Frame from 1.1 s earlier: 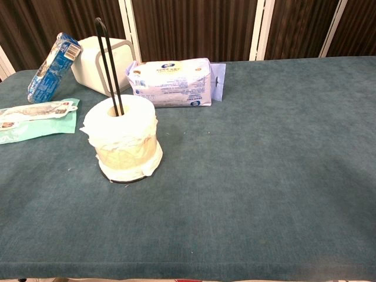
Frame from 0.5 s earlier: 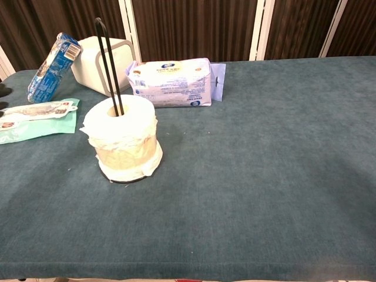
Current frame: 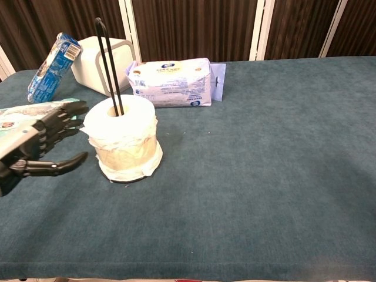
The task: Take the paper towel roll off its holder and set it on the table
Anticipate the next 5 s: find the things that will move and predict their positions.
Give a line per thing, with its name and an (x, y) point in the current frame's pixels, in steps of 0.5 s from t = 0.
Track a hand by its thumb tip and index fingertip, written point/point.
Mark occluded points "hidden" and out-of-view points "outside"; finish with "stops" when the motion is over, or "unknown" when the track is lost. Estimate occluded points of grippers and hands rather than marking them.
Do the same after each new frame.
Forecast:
white paper towel roll: (123, 137) (125, 134) (126, 130) (115, 83) (89, 23) (49, 5) (49, 37) (62, 115) (64, 137) (59, 140) (59, 140)
black wire paper towel holder: (121, 115) (120, 110) (123, 105) (126, 104) (133, 102) (141, 103) stops
five-fingered robot hand: (87, 154)/(86, 103) (115, 152)/(105, 103) (119, 141)/(104, 101) (109, 96)/(80, 57) (92, 32)/(53, 0) outside (36, 43)/(6, 14) (53, 131)/(34, 83) (55, 153)/(43, 99) outside outside

